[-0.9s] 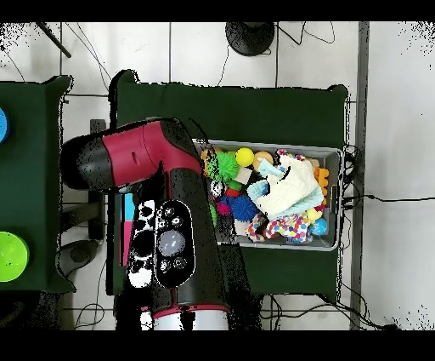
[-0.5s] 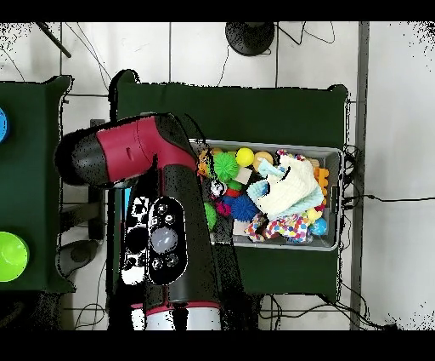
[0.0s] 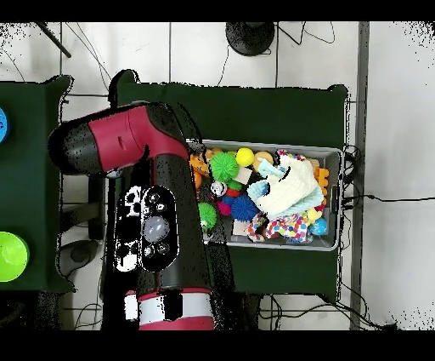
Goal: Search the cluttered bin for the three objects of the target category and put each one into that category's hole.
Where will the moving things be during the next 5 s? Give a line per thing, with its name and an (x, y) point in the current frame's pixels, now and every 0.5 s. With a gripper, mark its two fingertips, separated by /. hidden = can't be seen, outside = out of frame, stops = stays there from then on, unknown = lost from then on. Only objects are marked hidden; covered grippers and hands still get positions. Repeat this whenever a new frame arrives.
purple spiky ball: hidden hidden hidden hidden hidden (245, 171) (229, 195) (196, 213) hidden hidden hidden
gripper: (154, 142)/(154, 142) (153, 138)/(153, 138) (155, 140)/(155, 140) (155, 147)/(155, 147) (221, 155)/(221, 155) (275, 170)/(275, 170) (227, 181)/(242, 186) (210, 179)/(225, 183) (201, 180)/(216, 183) (187, 182)/(202, 184) (183, 183)/(197, 184)

